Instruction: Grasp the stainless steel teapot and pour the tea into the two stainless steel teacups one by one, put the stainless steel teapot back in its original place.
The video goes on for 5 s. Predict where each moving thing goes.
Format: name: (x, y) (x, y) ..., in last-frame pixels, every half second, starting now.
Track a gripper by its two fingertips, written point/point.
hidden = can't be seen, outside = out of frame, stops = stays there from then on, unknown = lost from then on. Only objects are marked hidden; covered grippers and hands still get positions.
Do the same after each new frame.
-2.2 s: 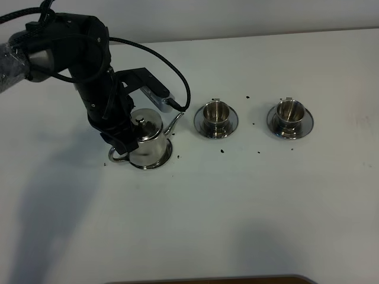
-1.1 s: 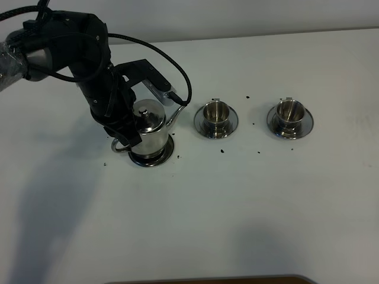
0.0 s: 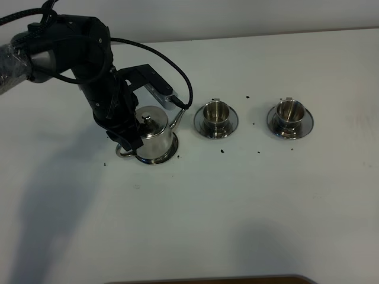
stainless steel teapot: (153, 135) (153, 135) (153, 135) (154, 135) (154, 135) (155, 134) (155, 134) (156, 133) (155, 129) (156, 122) (172, 106)
black robot gripper: (129, 150)/(124, 145) (128, 151)/(123, 146) (128, 152)/(122, 147) (129, 152)/(123, 147) (130, 152)/(124, 147) (131, 151)/(125, 147) (132, 151)/(126, 147) (132, 151)/(126, 146) (131, 146)/(125, 141) (131, 140)/(125, 135) (148, 123)/(142, 119)

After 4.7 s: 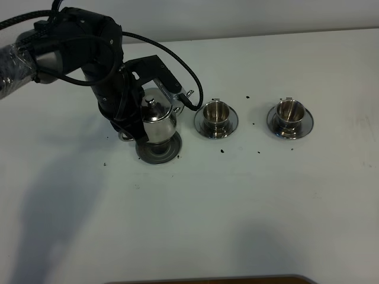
stainless steel teapot: (156, 117) (182, 99) (207, 81) (228, 72) (228, 70) (228, 69) (230, 70) (236, 73) (240, 71) (248, 67) (254, 67)
black robot gripper: (132, 135)/(126, 130) (157, 117)/(151, 112) (182, 99)/(176, 94) (204, 84)/(200, 79) (203, 78)/(199, 72) (204, 72)/(201, 67) (206, 69)/(204, 64) (212, 67)/(213, 61) (218, 60)/(220, 55) (228, 55)/(231, 50) (235, 53)/(238, 49)

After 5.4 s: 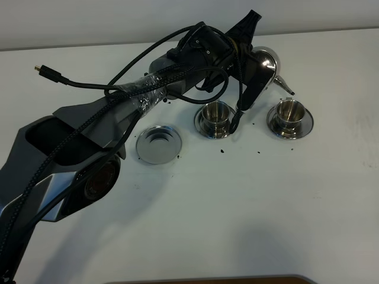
stainless steel teapot: (259, 67) (263, 67) (264, 65) (266, 63) (269, 61) (271, 59) (274, 57) (275, 56) (275, 58) stops
black robot gripper: (241, 51)/(245, 47) (245, 51)/(249, 47) (247, 49)/(250, 44) (251, 46)/(255, 42) (255, 43)/(259, 39) (259, 40)/(263, 37) (262, 39)/(266, 36) stops

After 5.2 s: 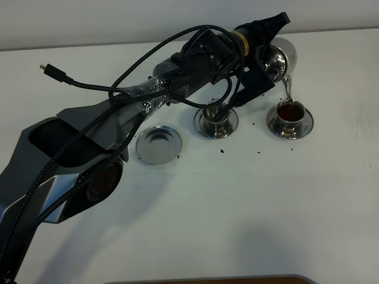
stainless steel teapot: (276, 60) (272, 63) (271, 59) (266, 54) (255, 65) (255, 76) (255, 99) (240, 116) (228, 102) (186, 79) (169, 74)
black robot gripper: (264, 40)/(268, 37) (259, 44)/(263, 41) (255, 42)/(259, 38) (244, 42)/(247, 37) (230, 66)/(229, 61) (228, 90)/(223, 84) (229, 118)/(223, 113) (215, 132)/(210, 127) (202, 115)/(196, 110) (159, 88)/(155, 83) (144, 74)/(143, 68)

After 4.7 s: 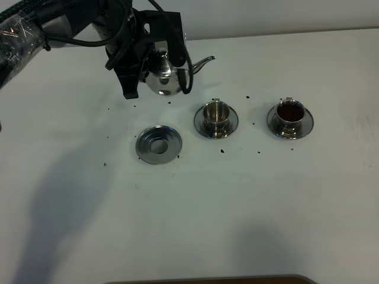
stainless steel teapot: (165, 70) (171, 76) (175, 75) (178, 74) (181, 74) (181, 73) (181, 73) (182, 72) (186, 69) (191, 66) (194, 63)
black robot gripper: (139, 76)/(136, 71) (147, 72)/(147, 67) (152, 68)/(153, 62) (157, 63)/(160, 58) (161, 59)/(165, 55) (161, 59)/(165, 54) (162, 58)/(165, 54) (164, 56)/(168, 52) (170, 52)/(175, 48) (177, 48)/(181, 44) (182, 44)/(186, 41)

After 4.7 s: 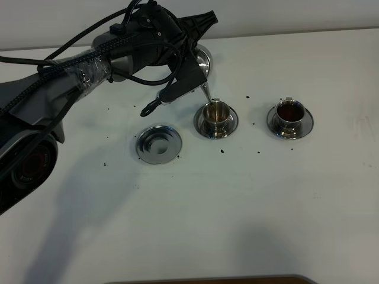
stainless steel teapot: (192, 64) (195, 62) (200, 58) (204, 55) (207, 53) (209, 51) (211, 50) (213, 49) (208, 55) (201, 61) (181, 47)
black robot gripper: (179, 46)/(184, 43) (183, 43)/(187, 40) (189, 39)/(194, 36) (194, 35)/(199, 33) (198, 33)/(203, 31) (201, 32)/(206, 29) (204, 30)/(208, 29) (205, 30)/(210, 28) (199, 35)/(204, 33) (188, 42)/(193, 39) (159, 36)/(161, 32)

